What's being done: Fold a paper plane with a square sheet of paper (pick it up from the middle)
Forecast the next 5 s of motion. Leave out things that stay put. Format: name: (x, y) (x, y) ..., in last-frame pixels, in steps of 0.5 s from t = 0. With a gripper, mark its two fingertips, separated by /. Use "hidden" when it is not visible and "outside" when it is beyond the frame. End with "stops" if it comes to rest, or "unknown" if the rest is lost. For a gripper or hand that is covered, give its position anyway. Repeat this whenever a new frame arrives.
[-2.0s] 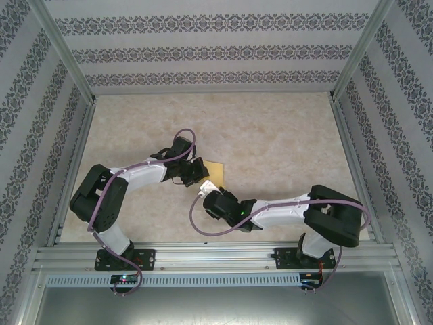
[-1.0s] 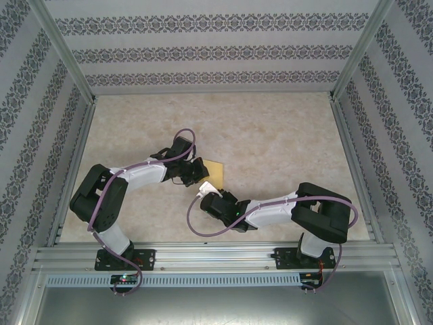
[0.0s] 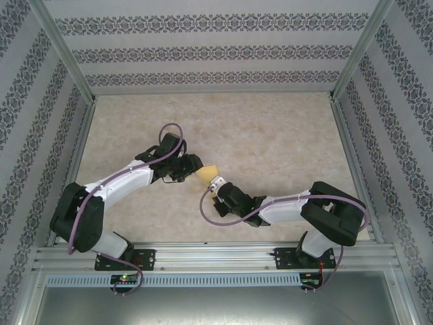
robot's left gripper: (191, 173)/(200, 167) (186, 176)/(195, 170) (189, 177)/(196, 172) (196, 179)/(202, 176) (205, 180)/(211, 176) (209, 177)/(215, 173) stops
robot's right gripper: (216, 196)/(217, 195) (215, 195)/(215, 195) (215, 194)/(215, 194) (214, 190)/(214, 190) (214, 188)/(214, 188) (215, 187)/(215, 187) (215, 185)/(216, 187) (215, 188)/(221, 190) (212, 191)/(219, 191) (211, 190)/(217, 189) (214, 189)/(214, 189)

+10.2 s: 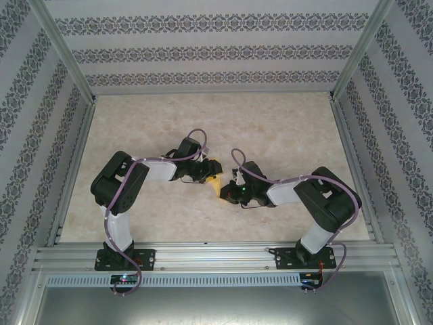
robot's left gripper: (215, 177)/(222, 173) (216, 177)/(222, 173) (216, 177)/(223, 173) (216, 177)/(223, 173) (216, 177)/(223, 173) (216, 177)/(223, 173) (216, 177)/(224, 173) (211, 172)/(219, 170) (210, 179)/(218, 176) (210, 178)/(218, 175) (201, 170)/(209, 167)
robot's right gripper: (219, 197)/(220, 197) (215, 192)/(216, 192) (218, 196)/(218, 196) (226, 201)/(227, 201) (214, 181)/(215, 182) (217, 187)/(218, 187) (218, 188)/(218, 189) (218, 191)/(218, 191) stops

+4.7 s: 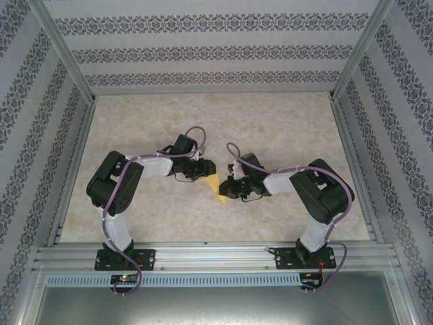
robot's left gripper: (207, 175)/(215, 172) (197, 166)/(205, 163) (192, 156)/(199, 153) (212, 176)/(217, 175) stops
robot's right gripper: (219, 194)/(219, 194) (219, 195)/(219, 195) (219, 196)/(220, 196) (219, 196)/(220, 196) (221, 197)/(221, 197) (218, 190)/(220, 190) (212, 190)/(214, 191) (213, 195)/(215, 196) (224, 204)/(226, 205) (224, 189)/(228, 190) (245, 175)/(251, 177)

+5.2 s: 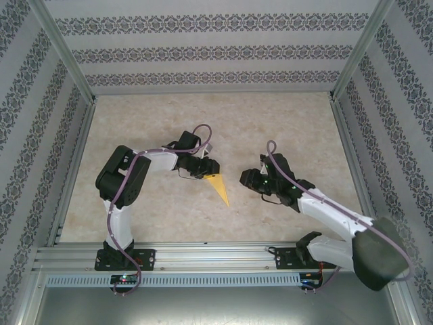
robot's right gripper: (241, 178)/(246, 180) (230, 185)/(234, 186) (226, 185)/(228, 186) (225, 185)/(227, 186) (216, 187)/(217, 187) (218, 193)/(219, 194) (231, 208)/(233, 209) (216, 191)/(219, 192) stops

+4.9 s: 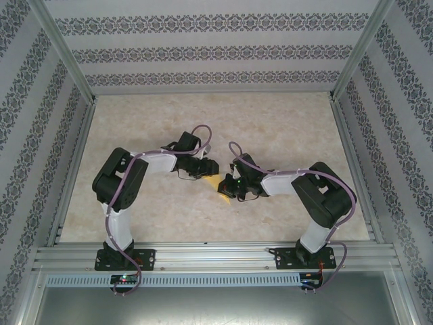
yellow paper sheet: (215, 180) (215, 180) (216, 180) (216, 180) (215, 182) (215, 187) stops
robot's left gripper: (212, 175)/(219, 173) (211, 175)/(217, 174) (210, 175)/(216, 174) (204, 167)/(210, 165) (189, 161)/(196, 158) (189, 171)/(201, 169) (204, 177)/(219, 178) (204, 181)/(219, 183) (201, 183)/(213, 185) (195, 185)/(204, 186) (193, 185)/(202, 185)
robot's right gripper: (219, 192)/(219, 192) (218, 192)/(219, 192) (219, 194)/(220, 194) (221, 195)/(221, 195) (220, 197)/(220, 197) (218, 193)/(221, 195) (246, 190)/(253, 194) (243, 194)/(250, 198) (237, 195)/(245, 198) (225, 194)/(233, 197) (213, 196)/(222, 198)

